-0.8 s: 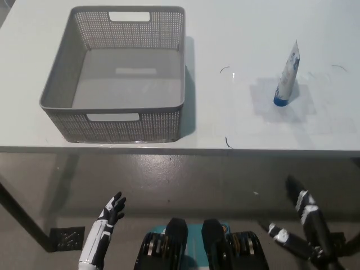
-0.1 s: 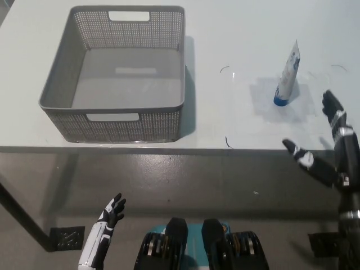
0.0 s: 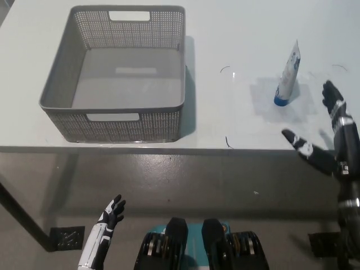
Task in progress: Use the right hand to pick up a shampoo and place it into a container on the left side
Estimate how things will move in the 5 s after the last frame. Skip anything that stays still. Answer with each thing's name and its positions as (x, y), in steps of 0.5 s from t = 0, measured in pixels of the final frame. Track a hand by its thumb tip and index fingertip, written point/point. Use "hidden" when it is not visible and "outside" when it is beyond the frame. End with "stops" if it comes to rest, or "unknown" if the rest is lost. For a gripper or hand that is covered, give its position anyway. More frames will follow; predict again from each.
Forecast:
white tube with blue cap: (288, 77) (288, 77) (288, 77) (288, 77) (289, 77) (290, 76) (299, 81) (295, 62) (249, 24) (168, 20) (135, 39)
right hand: (282, 131)/(328, 81) (276, 90)/(318, 47) (275, 83)/(312, 51) (272, 78)/(307, 49) (263, 73)/(299, 50) (273, 78)/(285, 61) (284, 80)/(287, 64) (279, 59)/(279, 42) (232, 19)/(230, 5) (149, 13)/(148, 0) (118, 31)/(114, 9)

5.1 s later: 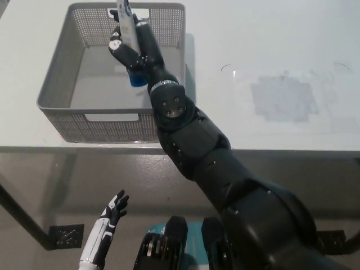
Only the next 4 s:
white tube with blue cap: (130, 43) (159, 80) (160, 81) stops
left hand: (126, 211)/(124, 190) (128, 208)/(125, 186) (128, 205)/(125, 183) (128, 203)/(125, 182) (128, 204)/(126, 182) (127, 205)/(125, 183) stops
right hand: (115, 35)/(110, 11) (132, 40)/(125, 24) (126, 15)/(152, 9) (157, 0)/(200, 0) (233, 20)/(276, 8) (273, 114)/(319, 56) (268, 190)/(303, 144) (265, 224)/(293, 184) (265, 224)/(288, 189)

